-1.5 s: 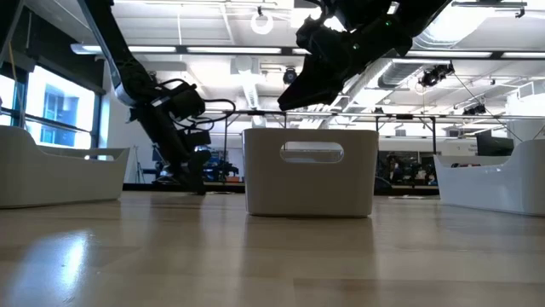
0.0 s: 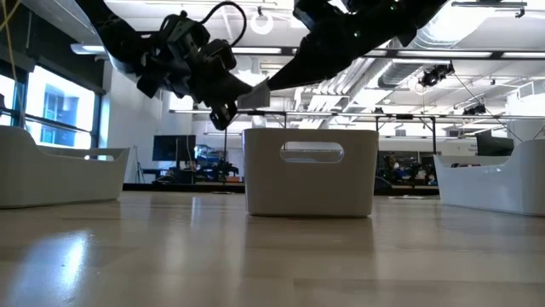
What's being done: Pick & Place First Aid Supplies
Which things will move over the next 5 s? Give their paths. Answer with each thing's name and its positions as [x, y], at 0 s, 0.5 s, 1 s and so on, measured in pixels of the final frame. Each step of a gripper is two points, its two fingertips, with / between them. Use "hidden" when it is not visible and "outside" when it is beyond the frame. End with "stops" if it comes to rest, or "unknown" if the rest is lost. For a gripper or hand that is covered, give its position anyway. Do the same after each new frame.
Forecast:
small gray packet: [254, 96] [268, 91] [282, 86] [400, 123] [488, 147] hidden hidden hidden hidden hidden hidden
robot's left gripper: [251, 88]/[251, 88] [259, 76]/[259, 76] [252, 73]/[249, 65] [224, 98]/[224, 92] [228, 97]/[228, 92] [228, 96]/[227, 92] [228, 97]/[227, 93] [226, 100]/[225, 96] stops
robot's right gripper: [268, 84]/[268, 86] [267, 83]/[267, 84] [280, 93]/[280, 93] [399, 124]/[399, 124] [509, 134]/[509, 134] [539, 158]/[540, 157] [437, 110]/[441, 109] [378, 143]/[384, 144] [389, 192]/[395, 190] [390, 197]/[397, 196] [399, 198]/[400, 198]

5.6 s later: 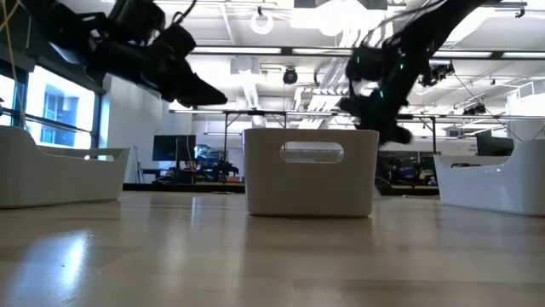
long striped bandage packet: [370, 182] [292, 121] [282, 108] [274, 103] [255, 107] [200, 108] [111, 122] [77, 148] hidden hidden hidden
robot's left gripper: [227, 99]/[224, 95] [241, 94]/[239, 88] [272, 106]/[266, 102] [282, 115]/[276, 110] [278, 111]/[278, 110] [214, 109]/[214, 109] [114, 120]/[114, 120] [73, 158]/[74, 158] [74, 156]/[81, 153] [110, 118]/[118, 115] [147, 127]/[153, 124]
robot's right gripper: [360, 165]/[360, 165] [296, 97]/[296, 97] [291, 87]/[291, 87] [288, 81]/[288, 81] [288, 89]/[288, 90] [289, 92]/[293, 97] [288, 103]/[292, 106] [282, 118]/[284, 121] [285, 121]/[287, 124] [324, 129]/[325, 126] [336, 100]/[338, 99]

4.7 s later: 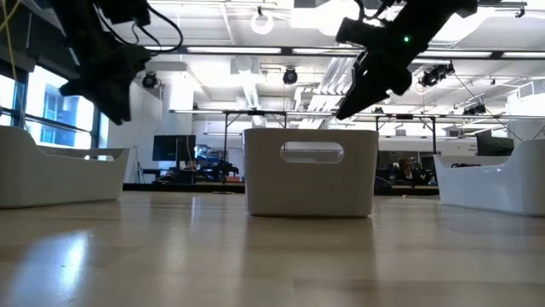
small gray packet: [222, 193] [222, 193] [222, 193] [222, 193] [222, 193] [222, 193] [217, 181] [212, 145] [224, 112] [248, 96] [271, 80]
robot's left gripper: [120, 122]/[127, 119] [144, 137]/[151, 135] [185, 139]/[192, 136] [208, 171]/[214, 169] [210, 192]/[218, 191] [214, 195]/[218, 196] [212, 190]/[212, 190] [194, 135]/[194, 135] [223, 101]/[223, 101] [268, 66]/[268, 66] [274, 62]/[274, 62]
robot's right gripper: [337, 120]/[337, 117] [337, 99]/[339, 98] [332, 103]/[336, 101] [329, 102]/[332, 103] [329, 102]/[332, 103] [328, 101]/[331, 103] [328, 101]/[331, 104] [328, 101]/[331, 104] [325, 95]/[327, 99] [297, 41]/[298, 49] [286, 65]/[290, 71]

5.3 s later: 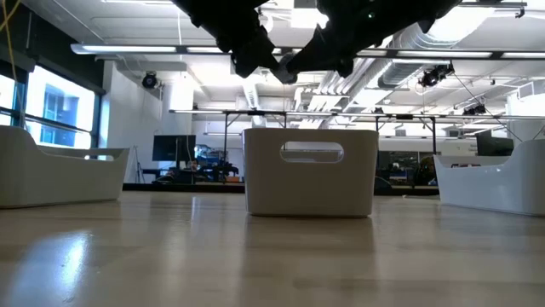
small gray packet: [285, 70] [307, 82] [426, 117] [503, 164] hidden hidden hidden hidden hidden hidden hidden
robot's left gripper: [276, 62]/[276, 62] [257, 61]/[261, 68] [230, 92]/[237, 97] [235, 91]/[243, 96] [235, 91]/[242, 96] [238, 94]/[244, 99] [241, 98]/[246, 102] [235, 103]/[239, 108] stops
robot's right gripper: [287, 66]/[287, 67] [307, 80]/[307, 80] [423, 112]/[423, 111] [515, 163]/[515, 163] [514, 170]/[514, 168] [416, 107]/[420, 106] [399, 163]/[407, 159] [412, 191]/[418, 186] [408, 195]/[414, 190] [410, 195]/[415, 190] [413, 195]/[416, 190]

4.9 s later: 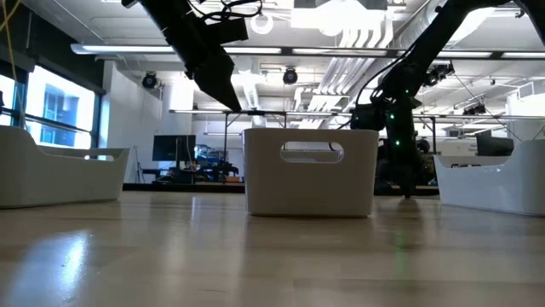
flat white gauze packet: [422, 197] [422, 197] [388, 191] [368, 187] hidden hidden hidden hidden [317, 156] [306, 139] [294, 124]
robot's left gripper: [236, 103]/[239, 107] [235, 103]/[239, 108] [227, 114]/[230, 118] [248, 99]/[251, 97] [254, 109]/[257, 106] [250, 118]/[252, 115] [250, 117]/[253, 114] [256, 108]/[259, 105] [260, 101]/[262, 98] [282, 88]/[284, 89] [294, 102]/[292, 105]
robot's right gripper: [413, 195]/[416, 189] [408, 196]/[408, 196] [394, 188]/[394, 187] [327, 149]/[327, 149] [321, 153]/[322, 153] [339, 178]/[338, 177] [340, 200]/[338, 198] [338, 200]/[338, 199] [338, 174]/[338, 174] [319, 135]/[319, 136] [308, 124]/[308, 124]

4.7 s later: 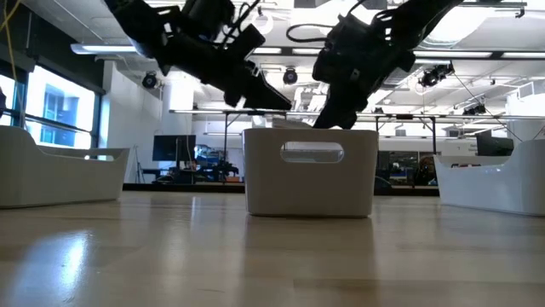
flat white gauze packet: [298, 127] [291, 122] [285, 116] [271, 116] [204, 119] [103, 124] [56, 146] hidden hidden hidden hidden
robot's left gripper: [290, 100]/[291, 103] [292, 104]/[291, 108] [285, 117]/[285, 119] [275, 130]/[275, 130] [229, 89]/[229, 89] [92, 109]/[92, 109] [64, 152]/[64, 152] [63, 161]/[67, 160] [129, 113]/[132, 111] [205, 112]/[209, 111] [225, 135]/[229, 135]
robot's right gripper: [313, 128]/[313, 129] [303, 117]/[303, 117] [299, 113]/[299, 113] [297, 96]/[296, 98] [302, 64]/[302, 68] [305, 66]/[304, 71] [311, 64]/[309, 69] [311, 64]/[309, 69] [308, 82]/[309, 84] [305, 138]/[307, 139] [301, 179]/[302, 179]

